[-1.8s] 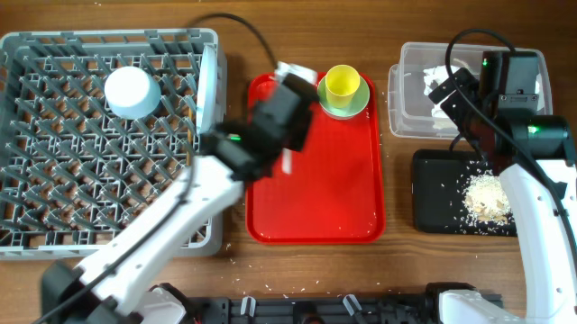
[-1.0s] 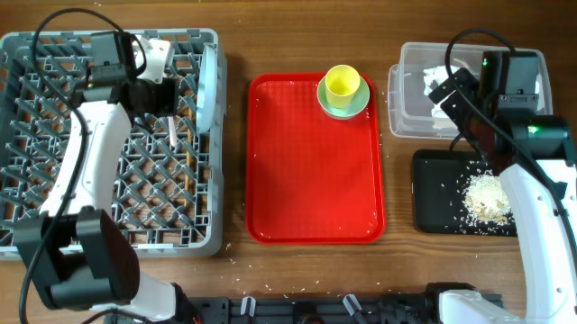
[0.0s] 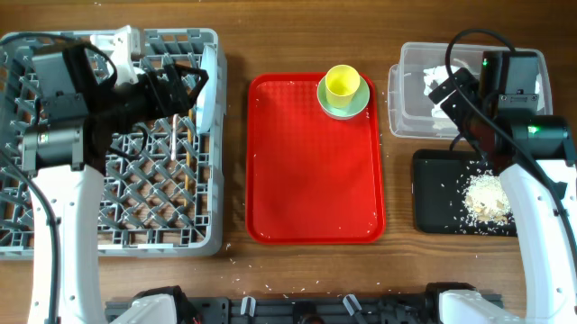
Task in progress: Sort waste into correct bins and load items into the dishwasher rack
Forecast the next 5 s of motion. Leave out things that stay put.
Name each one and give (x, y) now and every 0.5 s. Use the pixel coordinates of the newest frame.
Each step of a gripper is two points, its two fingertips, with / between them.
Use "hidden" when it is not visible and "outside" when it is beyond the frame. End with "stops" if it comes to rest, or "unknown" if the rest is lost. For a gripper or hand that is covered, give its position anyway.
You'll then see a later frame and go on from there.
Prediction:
yellow cup: (342, 86) (342, 86) (342, 86) (342, 86) hidden hidden (341, 74) (214, 81) (130, 96) (133, 112) (120, 127)
robot's left gripper: (169, 83)/(205, 76) (45, 175)/(48, 123) (182, 117)/(214, 114) (325, 71)/(358, 97) (346, 89)/(363, 109) (350, 101)/(356, 109) (357, 94)/(357, 94) (197, 55)/(197, 55) (87, 129)/(87, 129) (116, 112)/(116, 112) (97, 127)/(97, 127)
robot's right gripper: (445, 87)/(478, 125) (445, 87)/(478, 125) (412, 79)/(433, 120) (442, 104)/(470, 146) stops

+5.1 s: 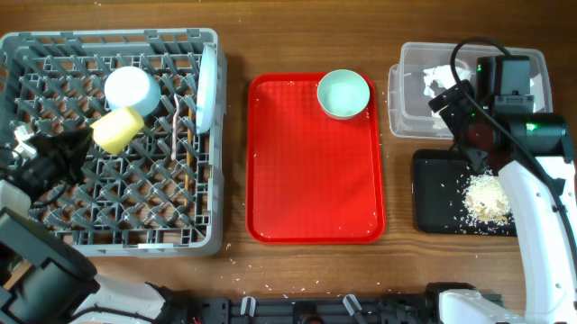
yellow cup: (117, 130) (116, 143) (116, 146) (112, 148) (110, 150) (109, 151) (115, 149) stops
robot's left gripper: (93, 131)/(93, 130) (98, 116)/(98, 116) (107, 125)/(107, 125) (103, 128)/(103, 128) (81, 142)/(81, 142) (98, 138)/(98, 138) (83, 143)/(83, 143) (293, 100)/(336, 118) (361, 89)/(383, 111) (352, 114)/(362, 125) (350, 118)/(350, 118)

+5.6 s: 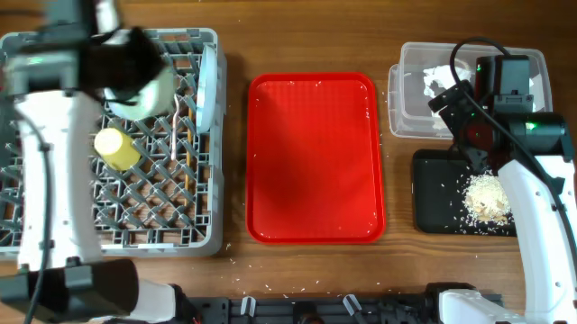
pale green bowl: (142, 92) (108, 118) (74, 144) (71, 151) (76, 153) (72, 160) (68, 170) (71, 180) (71, 180) (73, 182) (75, 184)
robot's left gripper: (172, 65)/(172, 64) (70, 117)/(70, 117) (43, 128)/(42, 128) (62, 121)/(62, 121) (59, 132)/(59, 132) (51, 161)/(27, 136) (23, 179)/(12, 146) (58, 150)/(59, 145) (47, 179)/(47, 179) (64, 176)/(64, 176) (114, 129)/(115, 127)

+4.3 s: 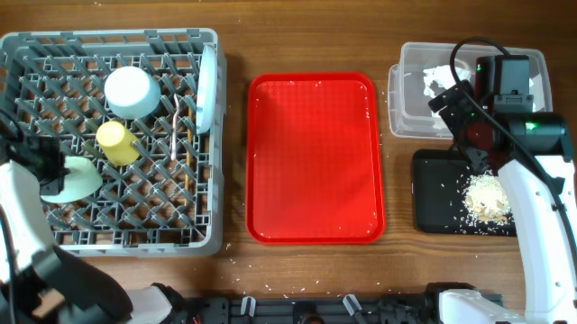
robot's left gripper: (59, 165)/(59, 164) (42, 171)/(42, 171) (155, 132)/(158, 130) (125, 198)/(169, 177) (136, 209)/(181, 191) (173, 171)/(219, 182) (155, 173)/(199, 170) stops
robot's right gripper: (443, 103)/(470, 144) (443, 102)/(470, 144) (443, 102)/(470, 144) (443, 102)/(470, 144) (443, 102)/(470, 144) (443, 102)/(470, 144) (443, 102)/(470, 144) (443, 102)/(470, 144) (443, 102)/(470, 144) (461, 103)/(487, 148) (443, 122)/(464, 145)

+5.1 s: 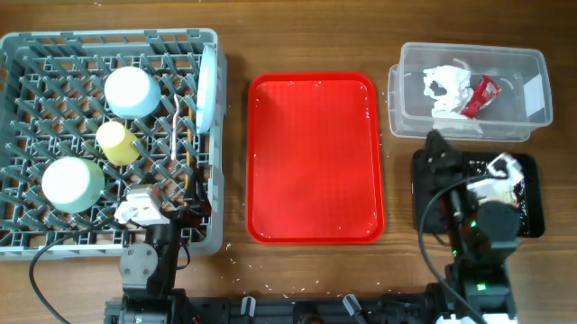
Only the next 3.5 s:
robot's right gripper: (433, 132)/(453, 151) (417, 155)/(447, 162) (409, 165)/(453, 163) (410, 166)/(460, 161) stops

